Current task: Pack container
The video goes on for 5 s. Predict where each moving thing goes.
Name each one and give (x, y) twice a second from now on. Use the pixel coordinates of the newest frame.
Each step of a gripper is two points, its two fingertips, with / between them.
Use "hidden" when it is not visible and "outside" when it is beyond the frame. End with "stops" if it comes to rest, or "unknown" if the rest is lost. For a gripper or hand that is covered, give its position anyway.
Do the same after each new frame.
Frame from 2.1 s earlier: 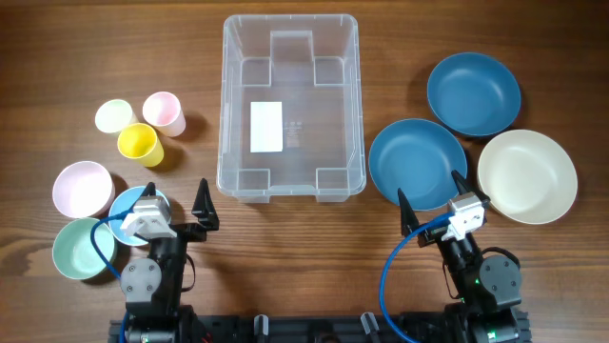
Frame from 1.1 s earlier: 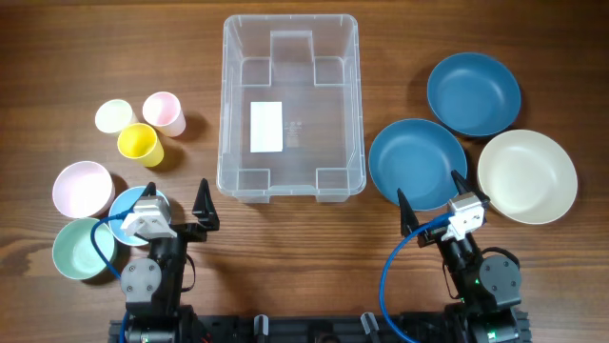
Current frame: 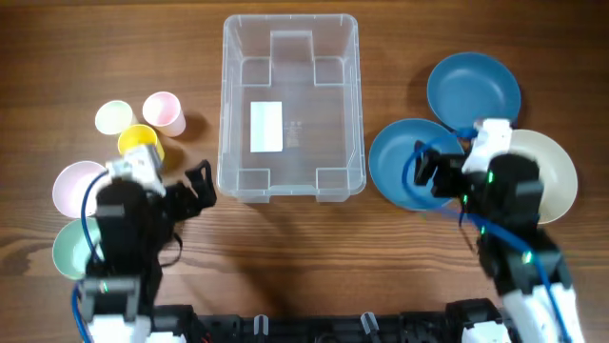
cream plate: (527, 177) (527, 177) (527, 177) (530, 175) (536, 170) (522, 155) (447, 82) (375, 55) (305, 60) (292, 84) (293, 95)
robot's left gripper: (161, 177)/(206, 163) (164, 170)/(209, 153) (164, 169)/(209, 151) (164, 168)/(209, 151) (164, 168)/(209, 151) (164, 168)/(209, 151) (164, 168)/(209, 151) (121, 158)/(167, 133) (116, 151)/(164, 127) stops
robot's right gripper: (420, 142)/(470, 146) (444, 143)/(489, 163) (567, 189)/(578, 239) (542, 200)/(553, 240) (544, 215)/(544, 216) (548, 213)/(548, 213) (534, 118)/(534, 119) (375, 31)/(375, 31) (337, 56)/(338, 56) (329, 59)/(343, 58) (513, 48)/(546, 85)

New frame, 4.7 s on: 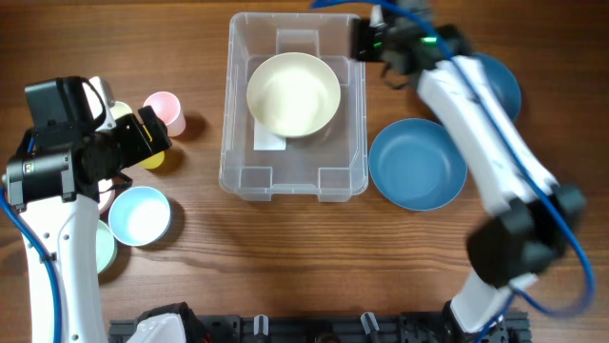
dark blue plate: (474, 94) (474, 94) (473, 94) (449, 88) (379, 74) (308, 59) (295, 74) (297, 95) stops
robot's right gripper: (357, 35)/(387, 37) (521, 99)/(547, 136) (479, 119)/(499, 147) (484, 128)/(484, 128) (492, 45)/(493, 46) (348, 47)/(349, 47) (332, 63)/(351, 64) (493, 80)/(535, 121) (455, 148)/(488, 183) (445, 171)/(467, 195) (448, 186)/(459, 197)

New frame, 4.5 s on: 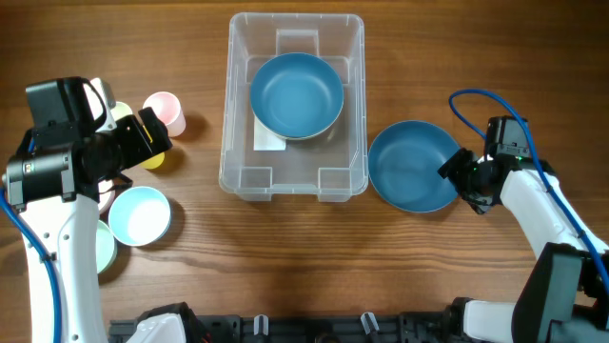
dark blue plate: (417, 166) (421, 158) (427, 141) (409, 116) (357, 105) (304, 95) (297, 93) stops
robot's left gripper: (117, 152)/(165, 129) (117, 153)/(165, 129) (117, 153)/(165, 129) (117, 153)/(165, 130) (117, 153)/(165, 130) (117, 154)/(165, 131) (118, 156)/(166, 132) (136, 101)/(177, 82) (167, 117)/(206, 103) (177, 115)/(186, 112) (177, 96)/(178, 95)
robot's right gripper: (445, 172)/(467, 195) (448, 186)/(458, 197) (453, 185)/(453, 185) (484, 73)/(484, 74) (352, 45)/(352, 45) (327, 70)/(342, 69) (432, 84)/(490, 100) (454, 99)/(512, 118) stops

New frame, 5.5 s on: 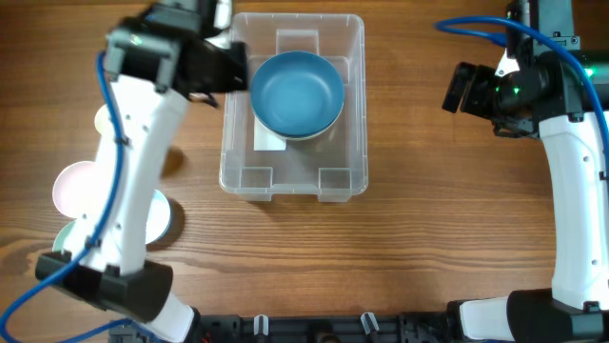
pink cup: hidden (307, 133) (334, 159) (331, 153) (332, 152) (338, 161) (324, 160) (322, 161) (328, 163) stops
robot's left gripper: (239, 77)/(239, 77) (333, 137)/(333, 137) (353, 172)/(353, 172) (349, 163)/(350, 163) (345, 148)/(346, 148) (354, 164)/(355, 164) (342, 162)/(343, 162) (341, 163)/(342, 163) (335, 167)/(351, 165) (276, 102)/(296, 97) (278, 139)/(278, 139)
robot's right gripper: (452, 97)/(509, 116) (506, 93)/(558, 125) stops

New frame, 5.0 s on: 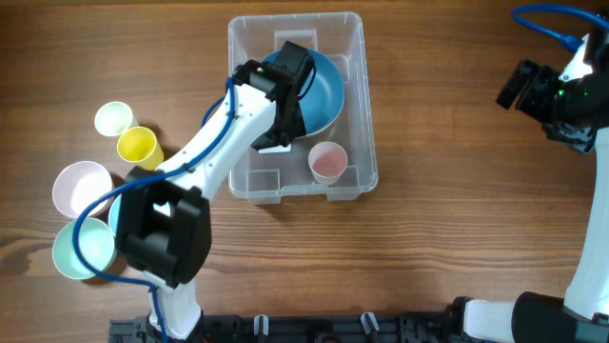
cream plate: (296, 95) (298, 91) (301, 85) (302, 84) (302, 84) (302, 84) hidden hidden hidden hidden (302, 84)
dark blue plate: (297, 90) (299, 86) (302, 79) stops
yellow cup: (141, 148) (141, 148) (141, 148) (142, 151) (143, 154) (159, 139) (241, 126) (306, 129) (324, 138) (330, 151) (330, 150)
robot's left gripper: (278, 139)/(278, 139) (292, 132)/(293, 132) (242, 113)/(274, 109) (129, 146)/(154, 129) (150, 155)/(172, 142) (172, 141)/(172, 141) (293, 121)/(293, 121) (340, 120)/(340, 120) (349, 145)/(349, 145) (324, 139)/(356, 142) (98, 86)/(146, 58)

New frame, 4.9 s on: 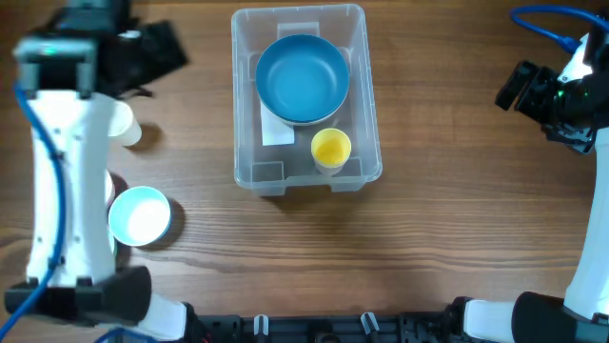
pale cream cup: (118, 123) (118, 123) (126, 125) hidden hidden (329, 150) stops
light blue bowl: (139, 216) (139, 216) (139, 216) (139, 216) (139, 216) (139, 216) (139, 216) (139, 216) (141, 215) (147, 197) (153, 172)
robot's left gripper: (125, 78)/(177, 53) (113, 118)/(150, 95) (147, 113)/(148, 112) (184, 77)/(184, 77) (346, 124)/(346, 124) (335, 131)/(358, 136) (182, 97)/(227, 86) (141, 191)/(174, 165) (159, 211)/(184, 191) (166, 197)/(166, 197) (227, 114)/(227, 114)

